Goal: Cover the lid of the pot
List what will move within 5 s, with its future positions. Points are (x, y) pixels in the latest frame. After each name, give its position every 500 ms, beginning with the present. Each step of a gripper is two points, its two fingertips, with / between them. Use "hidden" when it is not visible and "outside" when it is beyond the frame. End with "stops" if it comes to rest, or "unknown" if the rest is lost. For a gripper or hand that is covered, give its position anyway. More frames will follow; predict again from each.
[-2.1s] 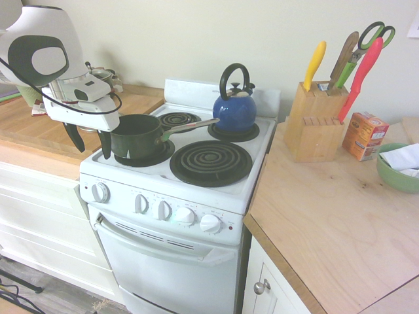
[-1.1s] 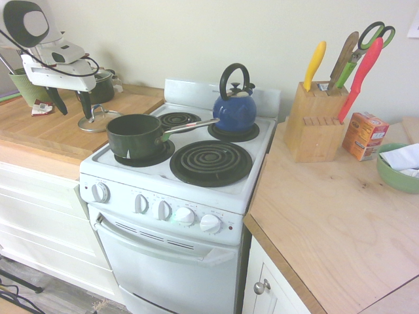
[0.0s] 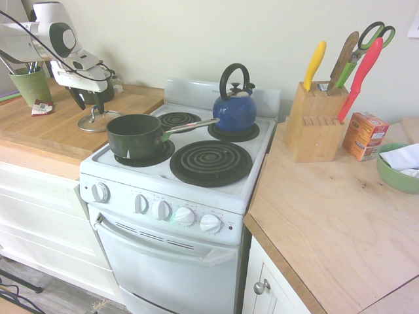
glass pot lid: (101, 120) (100, 120) (100, 120) (103, 118) (108, 113) (112, 106) (113, 90) (114, 77) (124, 97) (134, 118) (136, 119)
gripper: (101, 113)/(84, 110) (99, 110)/(83, 107) (115, 114)/(103, 111) (106, 114)/(100, 113) (95, 114)/(95, 114) (115, 96)/(115, 96) (106, 64)/(106, 64) (116, 68)/(116, 68) (129, 90)/(129, 90) (135, 110)/(135, 110) (137, 110)/(137, 110)

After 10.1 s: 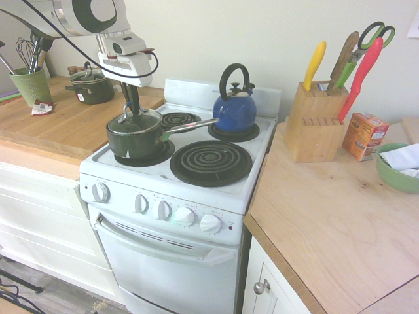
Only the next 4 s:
glass pot lid: (135, 121) (135, 120) (139, 110) (129, 102) (130, 110) (131, 118) (133, 123) stops
gripper: (137, 114)/(137, 114) (137, 114)/(137, 114) (141, 98)/(141, 98) (130, 93)/(130, 93) (137, 107)/(137, 107) (133, 110)/(133, 110) (135, 115)/(135, 115) (135, 115)/(135, 115) (139, 115)/(136, 114)

